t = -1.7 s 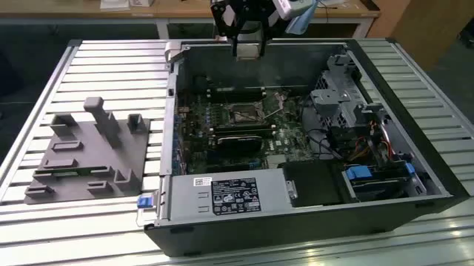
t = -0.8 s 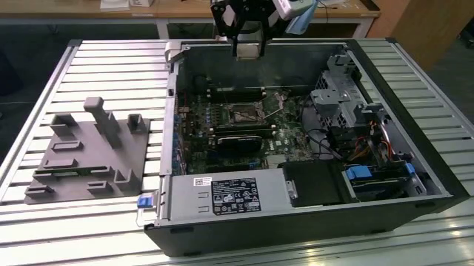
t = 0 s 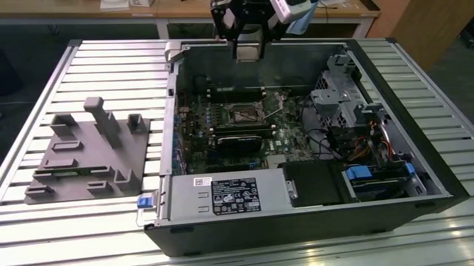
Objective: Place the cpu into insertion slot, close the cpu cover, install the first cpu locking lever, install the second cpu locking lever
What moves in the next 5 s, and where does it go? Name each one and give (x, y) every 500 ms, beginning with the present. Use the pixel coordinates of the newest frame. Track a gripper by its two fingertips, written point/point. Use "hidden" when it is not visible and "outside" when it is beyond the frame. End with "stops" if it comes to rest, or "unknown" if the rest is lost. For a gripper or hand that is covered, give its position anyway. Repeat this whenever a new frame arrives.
silver CPU chip: (247, 54) (247, 57) (247, 60) (246, 63) (246, 66) (246, 69) (245, 71) (245, 74) (245, 76) (245, 78) (245, 79)
gripper: (258, 64)/(236, 64) (258, 67)/(236, 67) (257, 70)/(236, 70) (257, 73)/(236, 73) (256, 75)/(235, 76) (256, 78)/(235, 78) (256, 80)/(235, 80) (256, 82)/(235, 82) (255, 84)/(235, 84) stops

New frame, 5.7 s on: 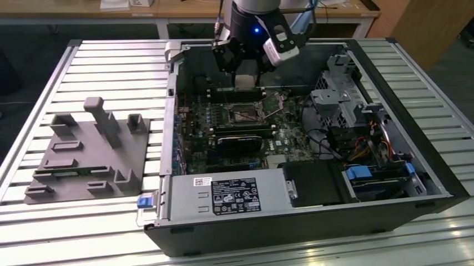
silver CPU chip: (244, 82) (244, 85) (244, 88) (244, 90) (245, 91) (245, 92) (246, 93) (246, 95) (248, 96) (248, 98) (247, 100)
gripper: (254, 90)/(235, 91) (254, 92)/(235, 93) (254, 95)/(235, 96) (254, 97)/(235, 97) (255, 98)/(236, 99) (255, 98)/(236, 99) (255, 99)/(237, 99) (255, 101)/(237, 101) (257, 102)/(238, 103) (257, 105)/(239, 105) (257, 107)/(238, 108)

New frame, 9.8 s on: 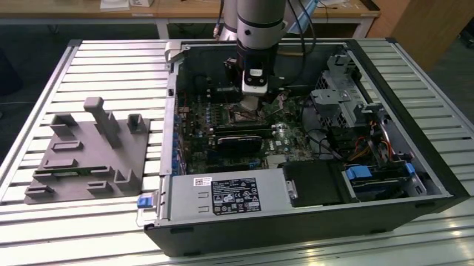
gripper: (259, 113)/(244, 105) (259, 114)/(245, 105) (259, 115)/(246, 105) (259, 116)/(247, 105) (259, 116)/(248, 105) (259, 117)/(249, 105) (258, 118)/(250, 105) (258, 119)/(251, 106) stops

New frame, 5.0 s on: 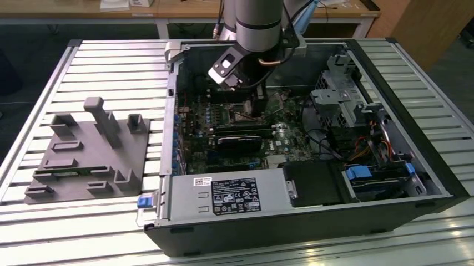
gripper: (256, 121)/(254, 107) (256, 121)/(255, 107) (255, 122)/(255, 108) (255, 121)/(254, 107) (254, 120)/(252, 107) (252, 120)/(251, 107) (251, 121)/(248, 107) (249, 121)/(247, 108) (248, 122)/(245, 109) stops

